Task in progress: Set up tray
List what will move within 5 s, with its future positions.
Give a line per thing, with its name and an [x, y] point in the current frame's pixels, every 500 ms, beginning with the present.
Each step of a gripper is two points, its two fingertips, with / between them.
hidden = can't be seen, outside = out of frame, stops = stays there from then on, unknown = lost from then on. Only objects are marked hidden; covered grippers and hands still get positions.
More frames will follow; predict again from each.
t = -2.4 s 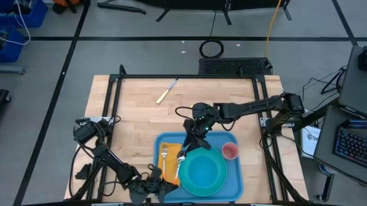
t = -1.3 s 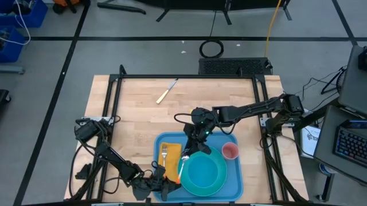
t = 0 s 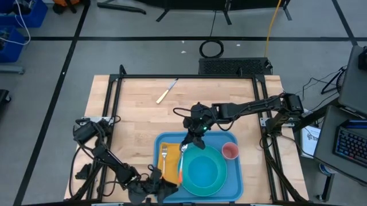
spoon with orange handle: [181, 164] [175, 164] [170, 164] stops
robot's left gripper: [177, 186]/[178, 190] [167, 192]/[167, 198] [156, 191]/[156, 198] stops
robot's right gripper: [184, 144]/[184, 144] [177, 146]/[177, 146] [173, 143]/[173, 143] stops

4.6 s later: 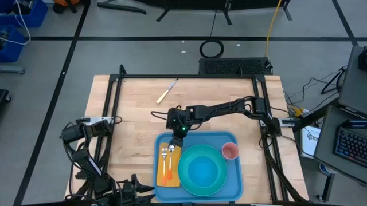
robot's left gripper: [155, 189]/[155, 195] [155, 189]/[155, 195] [155, 189]/[155, 196] [155, 189]/[155, 196] [155, 189]/[155, 196] [155, 189]/[155, 196] [164, 185]/[165, 191] [176, 164]/[178, 170] [170, 122]/[174, 126] [163, 97]/[167, 100] [158, 93]/[164, 97]
robot's right gripper: [172, 144]/[172, 144] [172, 145]/[172, 143] [171, 144]/[171, 142] [170, 145]/[172, 142] [170, 144]/[171, 141] [168, 143]/[168, 140] [176, 162]/[176, 161] [199, 175]/[199, 175] [208, 168]/[208, 168] [211, 166]/[211, 166] [213, 165]/[213, 165]

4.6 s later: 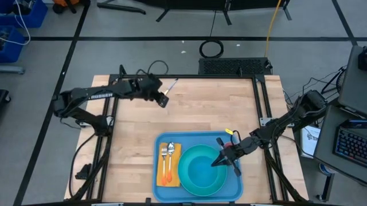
knife with cream handle: [167, 92] [167, 92] [167, 92] [167, 92] [168, 92] [169, 92] [171, 91] [173, 91] [176, 99] [179, 111] [183, 122]
robot's left gripper: [162, 95]/[165, 97] [158, 95]/[164, 100] [157, 96]/[162, 102] [159, 97]/[164, 102] [159, 99]/[163, 103] [160, 99]/[162, 100] [160, 98]/[162, 100] [163, 99]/[164, 101] [166, 106]/[168, 108] [170, 122]/[172, 124] [177, 128]/[179, 130]
robot's right gripper: [211, 166]/[211, 166] [213, 165]/[213, 165] [213, 165]/[213, 165] [213, 165]/[213, 165] [213, 162]/[213, 162] [214, 162]/[214, 162] [214, 162]/[214, 162] [214, 162]/[214, 162] [213, 158]/[213, 158] [202, 141]/[200, 133] [198, 124]/[198, 114]

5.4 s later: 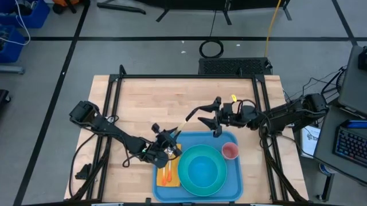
knife with cream handle: [185, 122] [187, 120] [187, 120] [188, 121] [189, 124] [188, 135] [187, 146] [182, 154] [175, 161] [173, 164] [173, 164]
robot's left gripper: [178, 127]/[181, 129] [179, 126]/[181, 128] [179, 126]/[181, 129] [179, 126]/[181, 128] [180, 126]/[182, 129] [175, 128]/[180, 134] [168, 134]/[173, 141] [165, 138]/[169, 145] [161, 141]/[166, 148] stops
robot's right gripper: [198, 117]/[198, 108] [196, 112]/[197, 103] [196, 109]/[197, 103] [197, 107]/[197, 106] [196, 108]/[196, 108] [194, 116]/[194, 116] [191, 127]/[191, 127] [175, 143]/[175, 143] [170, 148]/[170, 148] stops

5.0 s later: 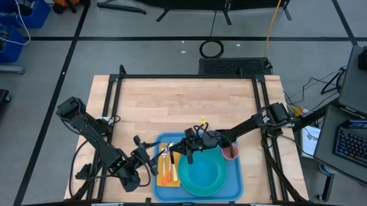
robot's right gripper: [170, 149]/[170, 149] [171, 147]/[171, 147] [171, 146]/[171, 146] [172, 144]/[172, 144] [172, 141]/[172, 141] [174, 139]/[174, 139] [175, 139]/[175, 139] stops

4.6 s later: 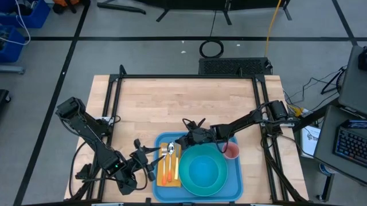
robot's left gripper: [161, 148]/[165, 156] [161, 148]/[165, 156] [161, 148]/[165, 156] [161, 148]/[165, 156] [161, 148]/[165, 156] [161, 148]/[165, 156] [161, 148]/[165, 156] [161, 148]/[165, 156] [164, 149]/[167, 156] [167, 149]/[169, 157] [170, 147]/[171, 151]
robot's right gripper: [175, 141]/[178, 139] [175, 141]/[178, 139] [175, 142]/[178, 140] [174, 143]/[179, 140] [173, 143]/[177, 140] [172, 148]/[176, 142] [176, 153]/[178, 148] [180, 147]/[180, 147] [184, 148]/[184, 148] stops

